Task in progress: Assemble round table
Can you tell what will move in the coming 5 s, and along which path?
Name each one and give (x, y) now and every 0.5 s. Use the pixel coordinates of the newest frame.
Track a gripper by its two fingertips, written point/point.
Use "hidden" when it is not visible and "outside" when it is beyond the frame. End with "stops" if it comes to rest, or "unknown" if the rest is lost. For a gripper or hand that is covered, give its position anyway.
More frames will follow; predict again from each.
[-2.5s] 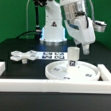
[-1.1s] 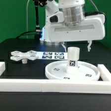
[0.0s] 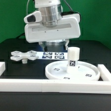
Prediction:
gripper: (47, 51)/(64, 49) (38, 51)/(54, 50) (34, 51)/(50, 50) (20, 49)/(36, 49) (19, 50)/(35, 50) (15, 51)/(31, 50) (16, 53)/(31, 52) (16, 53)/(32, 52) (16, 54)/(31, 53) (16, 55)/(31, 54) (16, 56)/(32, 55)

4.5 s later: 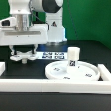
white cross-shaped table base: (24, 56) (24, 56) (24, 56) (25, 56) (33, 53) (48, 47) (61, 39) (65, 38) (75, 34) (75, 37) (74, 40)
gripper: (16, 55)/(31, 54) (16, 56)/(32, 55) (16, 56)/(32, 55) (19, 56)/(29, 56) (25, 55)/(36, 54) (42, 48)/(53, 47) (58, 39)/(70, 38) (59, 39)/(71, 38) (68, 35)/(81, 33) (68, 38)/(81, 37) (66, 40)/(79, 39)

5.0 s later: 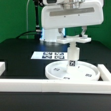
white cross-shaped table base: (74, 40) (74, 40) (73, 39) (74, 41) (73, 44) (73, 45) (73, 45) (73, 45) (73, 45) (74, 45) (75, 45)
gripper: (66, 40)/(79, 39) (67, 41)/(80, 40) (66, 40)/(79, 39) (67, 41)/(80, 40) (66, 45)/(79, 44) (66, 46)/(79, 44) (66, 46)/(79, 44) (66, 45)/(79, 45) (68, 45)/(79, 46) (71, 45)/(77, 46) (73, 45)/(75, 46)

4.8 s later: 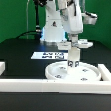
gripper: (73, 45)/(75, 46) (73, 42)/(77, 44) (73, 36)/(78, 37) (71, 38)/(85, 38) (69, 39)/(87, 38) (71, 39)/(90, 37) (71, 40)/(88, 37) (76, 40)/(84, 37) (77, 41)/(79, 38) (78, 44)/(76, 41) (76, 47)/(74, 43)

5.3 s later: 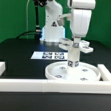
white cross-shaped table base: (76, 46) (75, 46) (72, 45) (74, 46) (75, 46) (74, 46) (73, 46) (74, 46) (75, 47) stops
gripper: (76, 47)/(74, 44) (75, 47)/(74, 44) (70, 46)/(75, 44) (68, 46)/(79, 45) (68, 46)/(80, 45) (67, 45)/(80, 46) (69, 45)/(78, 46) (72, 45)/(76, 47) (73, 40)/(79, 42) (74, 37)/(82, 39) (71, 40)/(88, 40)

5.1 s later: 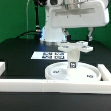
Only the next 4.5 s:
gripper: (70, 40)/(88, 40) (68, 41)/(87, 39) (69, 42)/(86, 39) (72, 41)/(83, 38) (74, 42)/(77, 39) (76, 44)/(73, 40) (75, 47)/(73, 43) (76, 50)/(73, 45) (75, 49)/(73, 45) (72, 48)/(74, 46)

